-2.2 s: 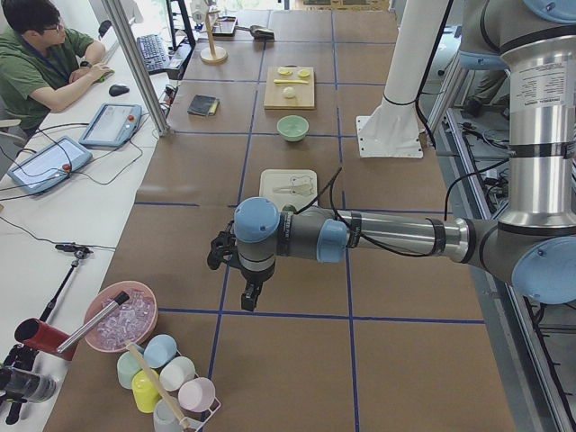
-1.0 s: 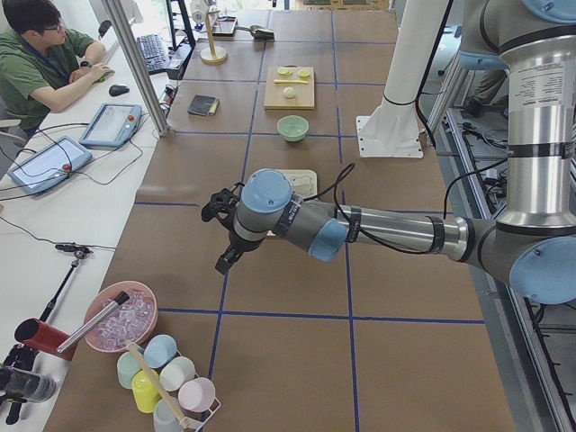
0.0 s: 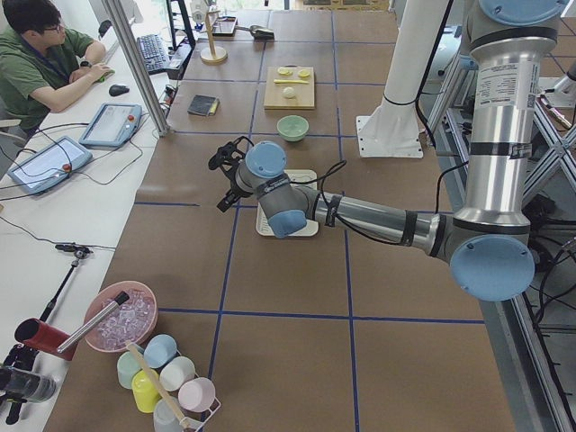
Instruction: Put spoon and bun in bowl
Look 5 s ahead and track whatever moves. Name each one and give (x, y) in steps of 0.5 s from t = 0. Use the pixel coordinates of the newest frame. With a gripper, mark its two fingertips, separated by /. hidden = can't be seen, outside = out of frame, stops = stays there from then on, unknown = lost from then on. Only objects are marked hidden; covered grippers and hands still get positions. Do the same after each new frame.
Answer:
white spoon: hidden hidden (293, 188) (293, 188) (293, 188) (293, 188) (293, 188) (292, 177) (287, 150) (284, 129) (285, 131)
robot's left gripper: (225, 204)/(244, 185) (244, 185)/(259, 167) (263, 193)/(271, 175) (276, 192)/(280, 177) (279, 194)/(281, 182) (280, 194)/(282, 183) (282, 191)/(282, 188) (280, 183)/(281, 180) (276, 154)/(276, 151) (276, 131)/(275, 129) (281, 131)/(280, 128)

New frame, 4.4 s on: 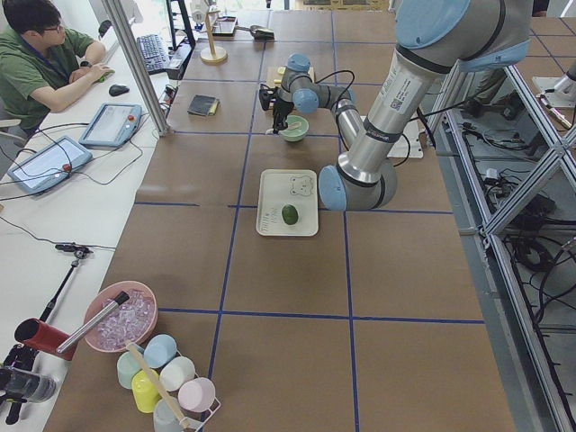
robot's left gripper: (275, 134)/(274, 131) (280, 130)/(279, 128) (283, 134)/(280, 124) (273, 133)/(277, 119) (225, 155)/(241, 144) (199, 233)/(220, 213) (228, 315)/(244, 283) (238, 323)/(253, 290) (236, 321)/(251, 289) stops
robot's right gripper: (269, 9)/(268, 3) (269, 9)/(268, 3) (269, 9)/(268, 3) (268, 8)/(267, 2) (268, 6)/(266, 0) (269, 9)/(265, 3) (267, 23)/(263, 17) (272, 54)/(268, 46) (280, 89)/(277, 79) (286, 96)/(283, 86) (290, 96)/(288, 90)

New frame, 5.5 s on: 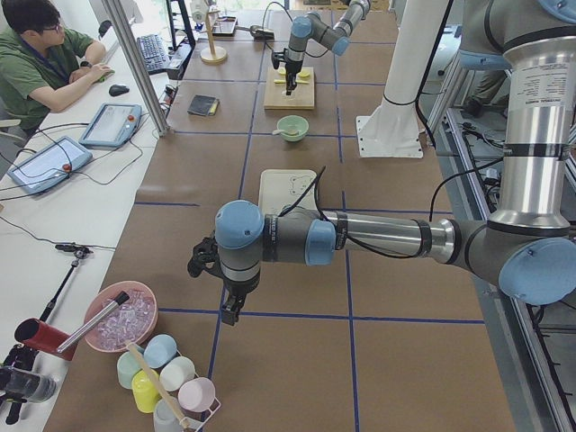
white bun: (289, 92) (289, 106) (290, 120) (291, 127) stops
robot's left gripper: (235, 318)/(250, 286) (234, 318)/(250, 286) (234, 316)/(249, 284) (233, 316)/(249, 284) (235, 318)/(251, 286) (241, 316)/(255, 284) (244, 311)/(256, 278) stops
robot's right gripper: (288, 96)/(287, 94) (288, 108)/(288, 107) (291, 122)/(291, 117) (289, 121)/(288, 108) (265, 83)/(262, 72) (252, 34)/(246, 26) (268, 10)/(262, 1) (283, 4)/outside stops

